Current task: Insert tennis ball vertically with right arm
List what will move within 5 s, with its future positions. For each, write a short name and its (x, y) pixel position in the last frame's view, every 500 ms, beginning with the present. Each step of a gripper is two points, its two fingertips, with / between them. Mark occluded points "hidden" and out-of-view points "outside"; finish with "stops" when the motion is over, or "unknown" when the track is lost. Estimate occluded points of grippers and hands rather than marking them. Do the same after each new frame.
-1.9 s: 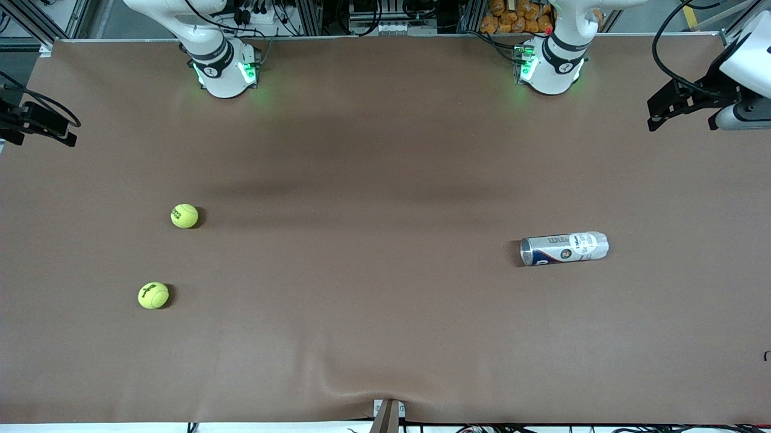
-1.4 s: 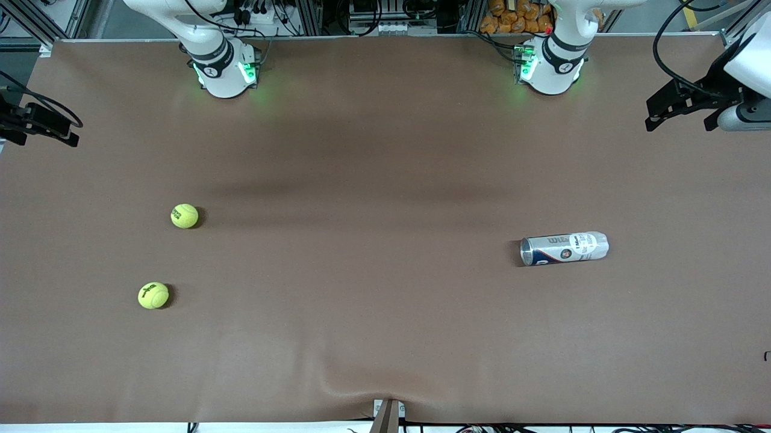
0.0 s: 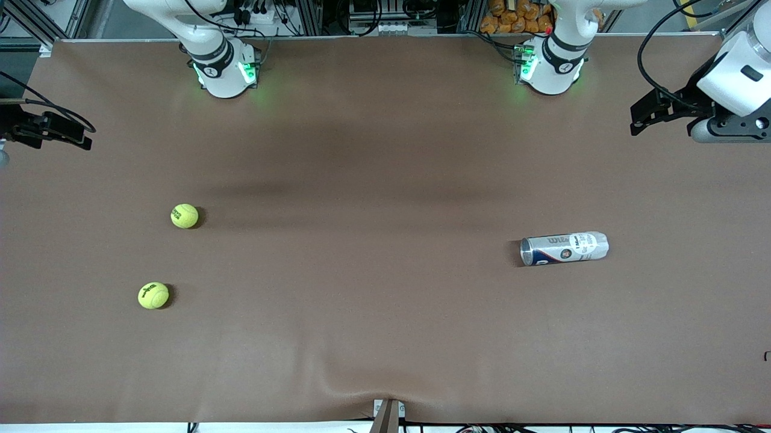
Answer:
robot's left gripper: (633, 132)/(686, 132) (629, 131)/(681, 132) (627, 141)/(678, 141) (623, 152)/(674, 153) (622, 155)/(673, 156) (622, 156)/(672, 157) (615, 158)/(665, 160) (590, 188)/(636, 191) (574, 207)/(616, 215) (583, 214)/(616, 235) (586, 223)/(609, 252)
robot's right gripper: (43, 144)/(89, 145) (54, 150)/(98, 152) (59, 153)/(102, 154) (37, 143)/(84, 144) (32, 139)/(80, 140) (34, 140)/(81, 141) (35, 141)/(82, 143) stops

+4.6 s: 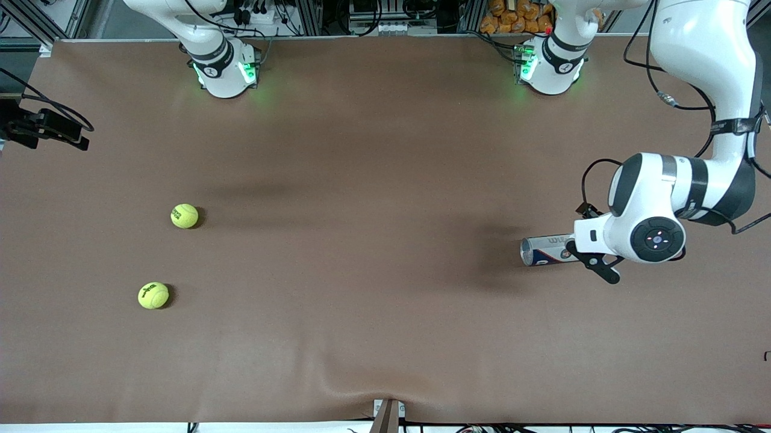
white and blue tennis ball can: (564, 248) (564, 248) (564, 248) (565, 250) (566, 253) (566, 252) (566, 251) (565, 251) (549, 250) (516, 248) (452, 247)
robot's left gripper: (587, 216)/(618, 238) (580, 228)/(599, 258) (574, 233)/(584, 264) (580, 233)/(589, 264) (581, 232)/(591, 263) (581, 233)/(591, 263) (585, 234)/(594, 264) (585, 238)/(593, 263) (582, 239)/(589, 262) (540, 239)/(546, 262) (468, 234)/(478, 258)
robot's right gripper: (39, 144)/(86, 146) (39, 144)/(86, 146) (39, 144)/(86, 146) (34, 148)/(81, 149) (55, 144)/(101, 144) (66, 139)/(111, 141) (68, 137)/(113, 139) (68, 137)/(113, 139) (68, 141)/(113, 143) (67, 157)/(109, 165) (57, 175)/(94, 190)

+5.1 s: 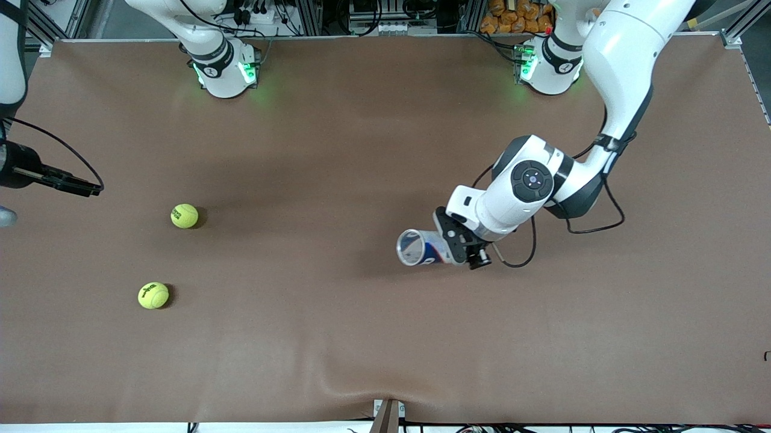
yellow tennis ball: (184, 215) (184, 215) (184, 215) (184, 215) (184, 215) (184, 215) (180, 214) (172, 221) (152, 226) (178, 238) (242, 245)
white and blue tennis ball can: (438, 247) (401, 265) (357, 253) (355, 251) (354, 249) (357, 252) (364, 256) stops
robot's left gripper: (453, 237)/(463, 261) (402, 257)/(417, 281) (352, 252)/(369, 274) (346, 252)/(363, 272) (348, 252)/(365, 270) (352, 255)/(369, 273) (359, 258)/(376, 275) stops
robot's right gripper: (62, 175)/(98, 190) (90, 178)/(124, 192) (127, 191)/(159, 202) (153, 197)/(182, 207) (163, 210)/(190, 219) (167, 210)/(194, 220) (172, 210)/(191, 217) (164, 216)/(184, 223) (132, 219)/(154, 227) (172, 233)/(193, 243) (242, 232)/(264, 244)

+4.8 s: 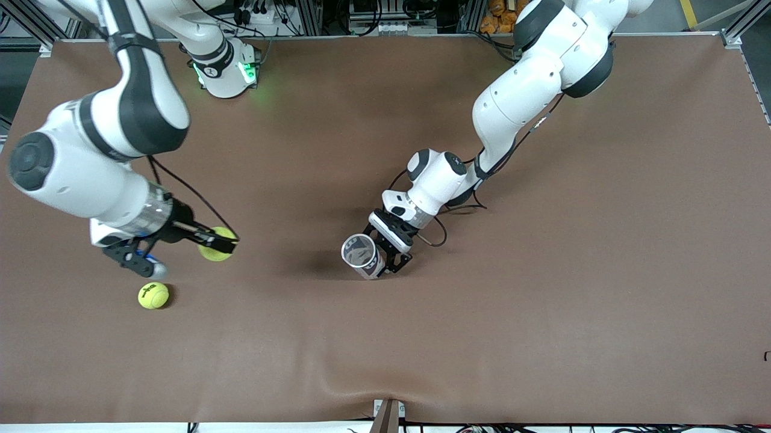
yellow tennis ball: (217, 244) (276, 246) (335, 248) (349, 246) (359, 246) (362, 251) stops
robot's right gripper: (210, 237)/(232, 248) (285, 232)/(306, 246) (331, 239)/(351, 255) (349, 236)/(369, 250) (351, 235)/(371, 249) (347, 229)/(376, 249) (336, 235)/(364, 256) (247, 245)/(280, 262) (134, 254)/(169, 265) (140, 274)/(173, 283) (136, 282)/(169, 289)

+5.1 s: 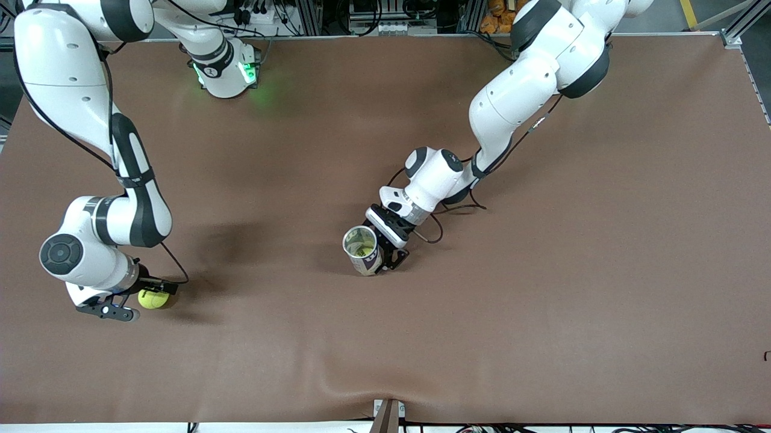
yellow tennis ball: (153, 295) (153, 296) (155, 298) (152, 300) (167, 294) (235, 269) (316, 239) (355, 227) (357, 235) (359, 242) (361, 248)
robot's right gripper: (137, 284)/(170, 291) (141, 289)/(173, 295) (144, 292)/(169, 297) (143, 295)/(166, 300) (157, 289)/(181, 293) (229, 261)/(252, 271) (311, 227)/(332, 241) (355, 217)/(376, 231) (356, 231)/(376, 246) (347, 231)/(375, 252) (346, 232)/(374, 253)

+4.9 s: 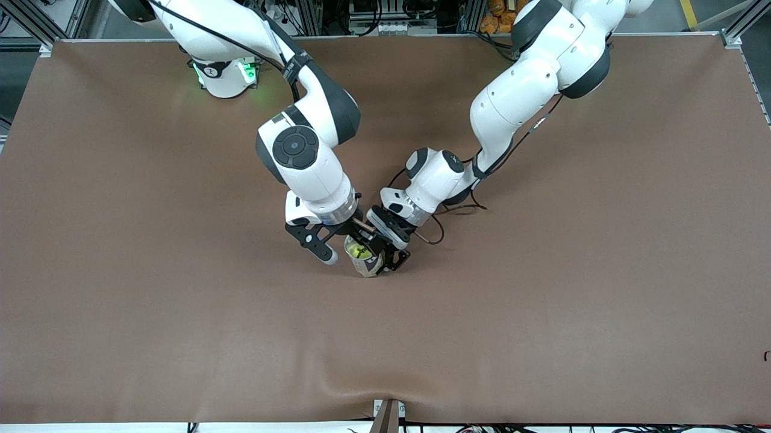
robot's left gripper: (357, 254)/(376, 274) (356, 251)/(378, 274) (356, 253)/(378, 276) (363, 257)/(386, 280) (372, 250)/(394, 273) (379, 245)/(402, 267) (381, 241)/(404, 263) (384, 237)/(407, 260) (397, 240)/(421, 262) (420, 253)/(445, 273) (453, 269)/(479, 287)
robot's right gripper: (347, 231)/(375, 252) (329, 245)/(356, 267) (249, 252)/(283, 268) (195, 245)/(234, 252) (138, 227)/(178, 229) (130, 196)/(171, 192) (98, 185)/(144, 175) (69, 155)/(119, 149) (68, 143)/(118, 142) (60, 148)/(110, 148) (56, 155)/(106, 155)

